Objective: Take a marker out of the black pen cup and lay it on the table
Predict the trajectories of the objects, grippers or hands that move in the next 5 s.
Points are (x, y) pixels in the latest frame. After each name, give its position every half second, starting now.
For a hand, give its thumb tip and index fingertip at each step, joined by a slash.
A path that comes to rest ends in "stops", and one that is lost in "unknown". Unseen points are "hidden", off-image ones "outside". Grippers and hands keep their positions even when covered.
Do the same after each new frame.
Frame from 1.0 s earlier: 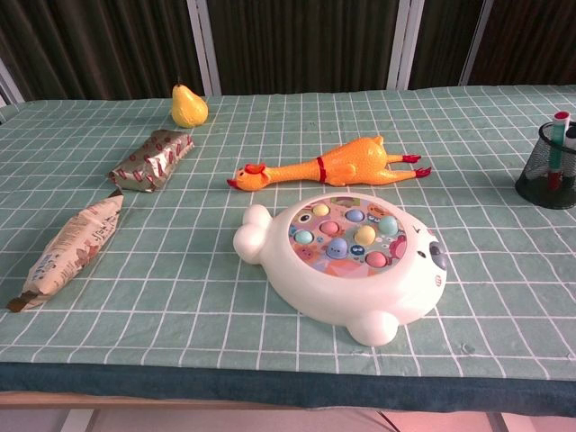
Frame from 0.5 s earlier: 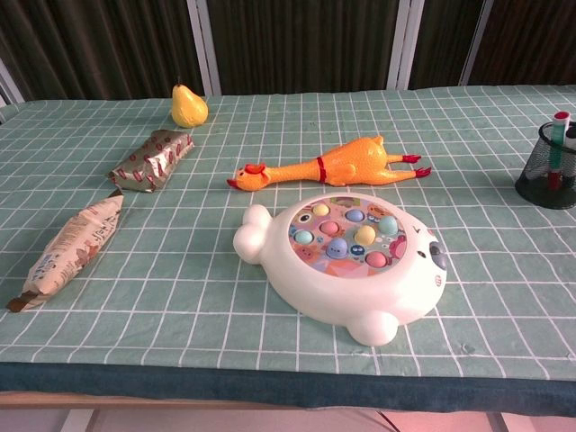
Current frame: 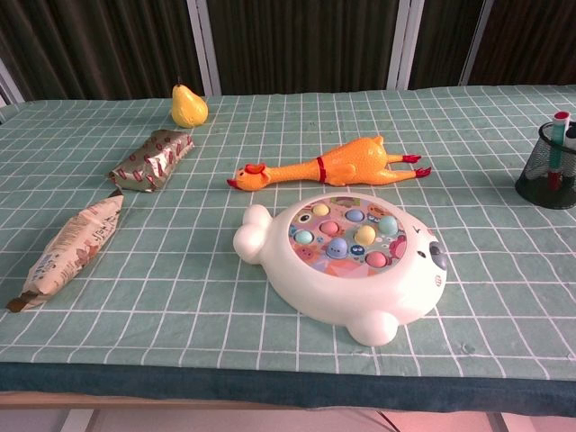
white marker with blue cap: hidden hidden hidden hidden hidden hidden (572, 79) (533, 111) (506, 139) (480, 175) (465, 182)
silver and black robot hand: outside outside outside outside outside outside outside (557, 82)/(562, 99) (529, 113)/(533, 128) (504, 101)/(534, 147) outside

